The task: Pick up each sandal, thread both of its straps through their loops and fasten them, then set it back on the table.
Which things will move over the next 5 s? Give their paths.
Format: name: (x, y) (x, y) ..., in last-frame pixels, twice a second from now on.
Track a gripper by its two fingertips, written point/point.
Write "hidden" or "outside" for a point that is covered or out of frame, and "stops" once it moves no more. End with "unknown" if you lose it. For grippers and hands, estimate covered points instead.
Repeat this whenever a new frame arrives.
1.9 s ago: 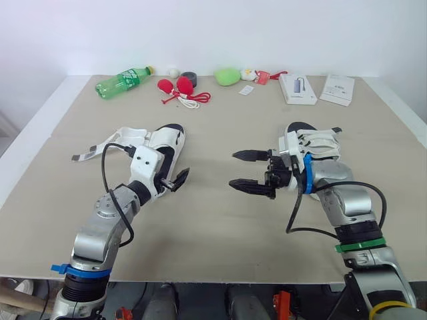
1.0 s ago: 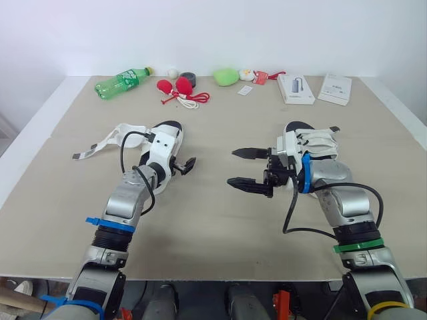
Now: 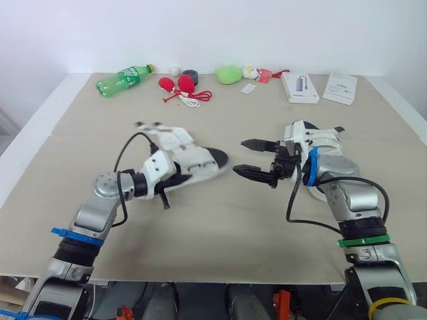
white sandal with black insole: (183, 165) (195, 179) (206, 193) (213, 201) (213, 200) stops
left gripper: (191, 176)/(183, 163) (201, 194)/(192, 179) (212, 211)/(202, 195) (205, 220)/(199, 200) (192, 201)/(189, 181) (202, 174)/(194, 166) (211, 171)/(205, 173) (218, 150)/(209, 157) (225, 142)/(215, 150) (226, 146)/(222, 149) (227, 143)/(224, 144)
right gripper: (232, 169)/(240, 143) (239, 184)/(244, 156) (246, 198)/(248, 168) (250, 208)/(252, 176) (252, 206)/(253, 187) (252, 204)/(254, 206) (250, 207)/(252, 213) stops

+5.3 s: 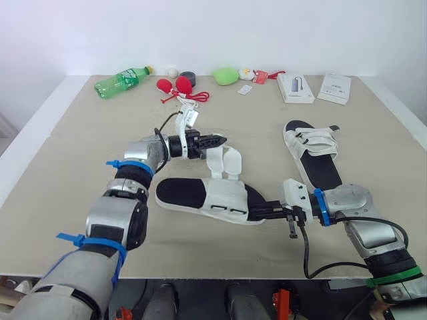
left gripper: (228, 139)/(225, 141) (221, 178)/(221, 177) (220, 179)/(222, 177) (216, 183)/(223, 174) (210, 174)/(213, 155) (221, 168)/(219, 151) (230, 185)/(228, 173) (236, 202)/(234, 191) (245, 206)/(243, 197) (250, 203)/(248, 199) (249, 180)/(248, 178)

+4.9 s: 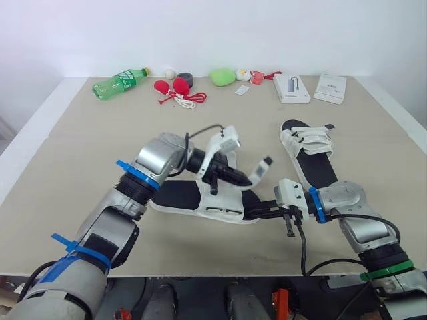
left gripper: (252, 183)/(250, 181) (234, 169)/(237, 165) (213, 173)/(217, 161) (204, 205)/(204, 188) (195, 238)/(192, 215) (210, 247)/(202, 225) (216, 236)/(210, 221) (212, 197)/(209, 194) (219, 188)/(217, 188) (221, 191)/(219, 190) (221, 193)/(219, 192)

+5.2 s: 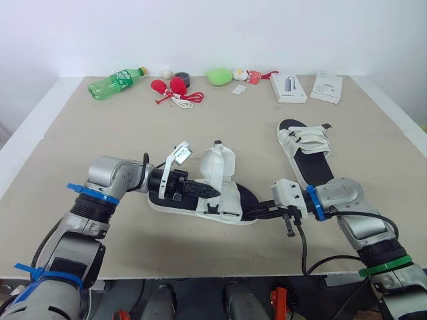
left gripper: (221, 194)/(219, 193) (222, 202)/(220, 201) (224, 193)/(221, 192) (226, 183)/(223, 183) (227, 179)/(225, 178) (225, 193)/(223, 192) (215, 204)/(213, 198) (200, 220)/(199, 206) (208, 241)/(206, 225) (215, 237)/(212, 223) (217, 244)/(214, 237)

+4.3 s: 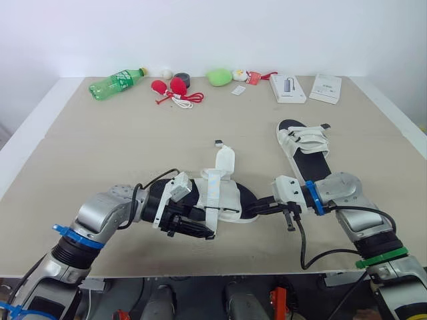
left gripper: (215, 234)/(211, 217) (216, 241)/(213, 231) (218, 248)/(216, 245) (216, 213)/(213, 210) (213, 213)/(211, 211) (209, 232)/(207, 230) (203, 248)/(201, 239) (199, 249)/(199, 229) (196, 230)/(212, 204) (197, 245)/(217, 223) (205, 238)/(210, 233)

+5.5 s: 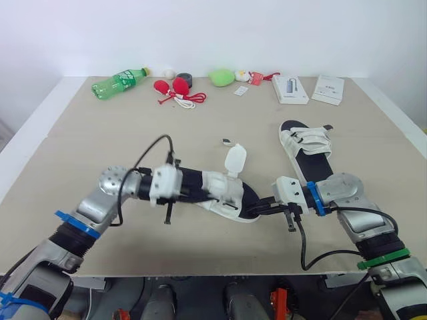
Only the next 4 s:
left gripper: (216, 198)/(216, 195) (219, 173)/(217, 171) (221, 169)/(219, 167) (218, 173)/(213, 167) (228, 163)/(219, 145) (223, 170)/(215, 157) (214, 170)/(211, 165) (210, 168)/(208, 167) (216, 162)/(214, 162)

